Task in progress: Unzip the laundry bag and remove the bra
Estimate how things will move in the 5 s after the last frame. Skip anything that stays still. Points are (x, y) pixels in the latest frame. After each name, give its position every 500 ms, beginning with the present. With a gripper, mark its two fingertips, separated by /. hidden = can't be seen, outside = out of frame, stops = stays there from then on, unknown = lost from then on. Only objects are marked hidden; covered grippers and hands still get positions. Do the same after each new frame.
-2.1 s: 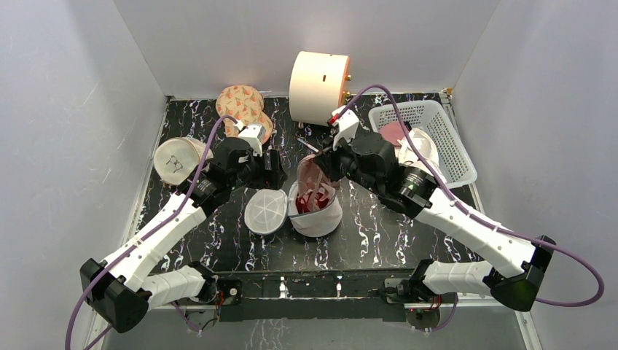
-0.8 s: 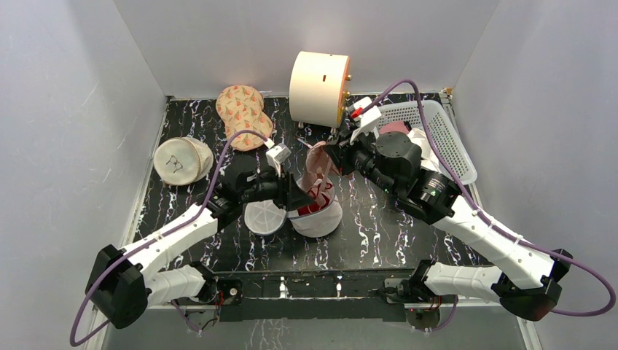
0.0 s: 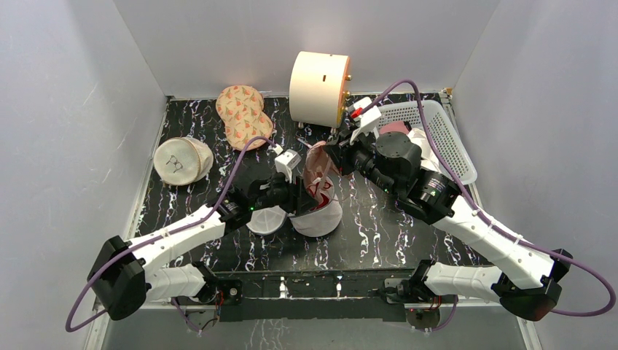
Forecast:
pink satin bra: (319, 168) (318, 168) (319, 162) (336, 146) (360, 126) (384, 113) (396, 102) (409, 83) (422, 100) (410, 129) (409, 144)
robot's left gripper: (312, 198)/(318, 203) (312, 196)/(314, 197) (303, 211)/(303, 211) (295, 213)/(307, 218) (293, 205)/(308, 213) (289, 202)/(306, 212) (288, 196)/(308, 206) (286, 192)/(306, 204) stops
robot's right gripper: (324, 146)/(324, 146) (323, 147)/(323, 147) (329, 133)/(329, 133) (355, 109)/(355, 109) (388, 95)/(388, 95) (426, 61)/(426, 61) (405, 57)/(405, 57) (459, 34)/(459, 34) (446, 75)/(446, 75) (440, 104)/(440, 104) (445, 162)/(445, 162)

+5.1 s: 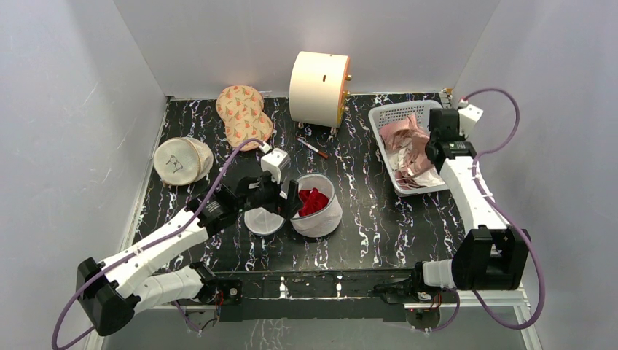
pink satin bra: (409, 145) (423, 152) (427, 153) stops
red bra: (312, 201) (312, 201) (312, 201) (311, 203) (314, 209) (316, 211) stops
robot's left gripper: (283, 191)/(304, 204) (282, 189)/(303, 203) (283, 191)/(304, 204) (281, 189)/(302, 202) (266, 201)/(292, 208) (273, 203)/(298, 209) (289, 205)/(305, 210) (291, 208)/(301, 211) stops
robot's right gripper: (443, 150)/(443, 150) (448, 164)/(450, 166) (423, 129)/(444, 143) (334, 148)/(349, 143) (304, 221)/(312, 216) (323, 249)/(331, 245) (316, 220)/(330, 214) (314, 202)/(318, 201) (305, 204)/(317, 200) (315, 201)/(316, 200) (312, 185)/(312, 185)

